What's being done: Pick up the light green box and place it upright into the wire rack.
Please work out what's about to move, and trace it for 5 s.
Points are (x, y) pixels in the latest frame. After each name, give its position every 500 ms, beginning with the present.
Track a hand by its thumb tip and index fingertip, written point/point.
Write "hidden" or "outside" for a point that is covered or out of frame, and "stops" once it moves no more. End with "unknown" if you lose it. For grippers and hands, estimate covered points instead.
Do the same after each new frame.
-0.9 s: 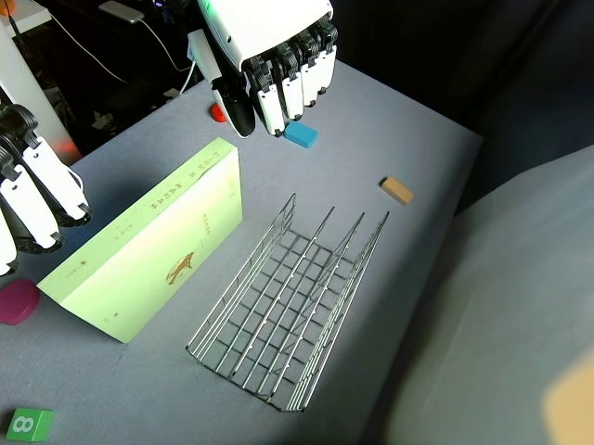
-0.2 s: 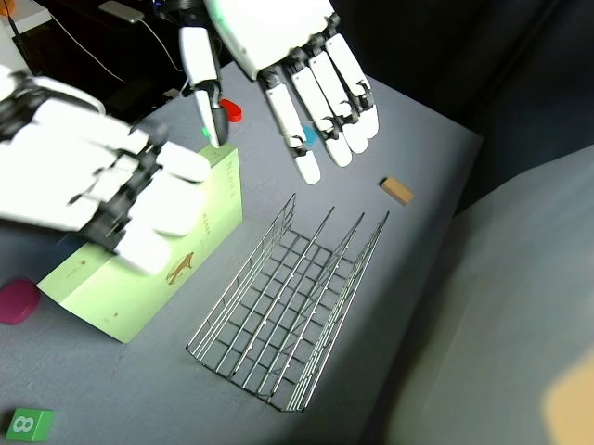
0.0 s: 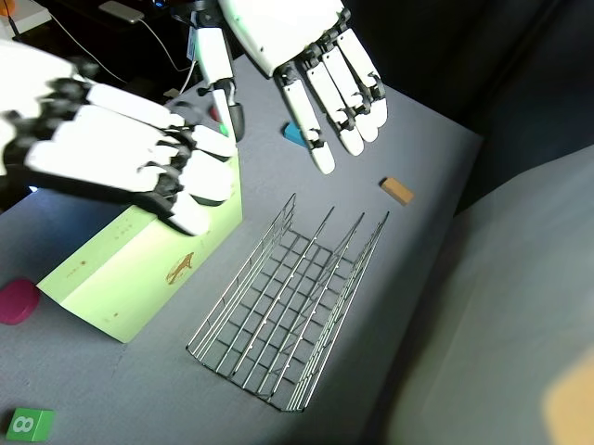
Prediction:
light green box: (151, 239) (151, 239) (151, 239) (151, 239) (140, 239) (146, 220) (166, 197) (226, 207) (234, 229) (242, 239) (253, 258)
left robot hand: (184, 113)/(234, 149) (167, 150)/(254, 176) (151, 178)/(259, 203) (145, 186)/(235, 214) (141, 189)/(203, 217) (144, 162)/(207, 188) (158, 126)/(239, 151) (221, 139)/(304, 153) (235, 175)/(301, 185) (244, 191)/(304, 205) (251, 217)/(303, 233)
right robot hand: (235, 141)/(329, 172) (276, 138)/(365, 159) (300, 121)/(388, 140) (293, 123)/(377, 146) (294, 121)/(377, 145) (298, 117)/(380, 140) (301, 113)/(381, 136) (301, 113)/(381, 136) (298, 114)/(378, 137) stops

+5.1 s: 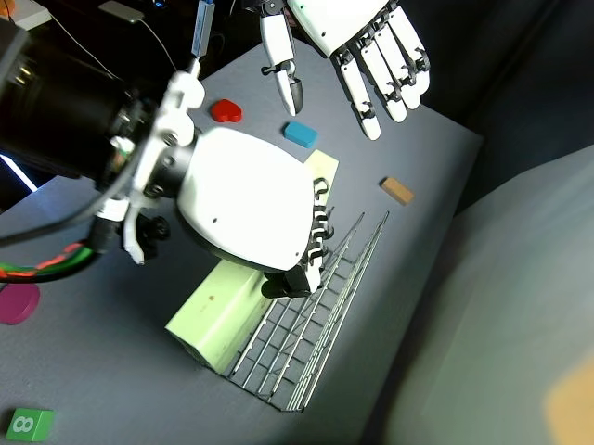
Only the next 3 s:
light green box: (255, 262) (260, 269) (258, 272) stops
left robot hand: (252, 222)/(303, 239) (256, 231)/(304, 247) (254, 235)/(303, 250) (251, 239)/(308, 256) (231, 218)/(350, 231) (196, 198)/(299, 217) (106, 191)/(186, 208)
right robot hand: (295, 115)/(375, 139) (293, 115)/(373, 140) (293, 115)/(373, 140) (291, 115)/(371, 140) (287, 116)/(367, 141) (272, 119)/(350, 143) (260, 123)/(322, 131)

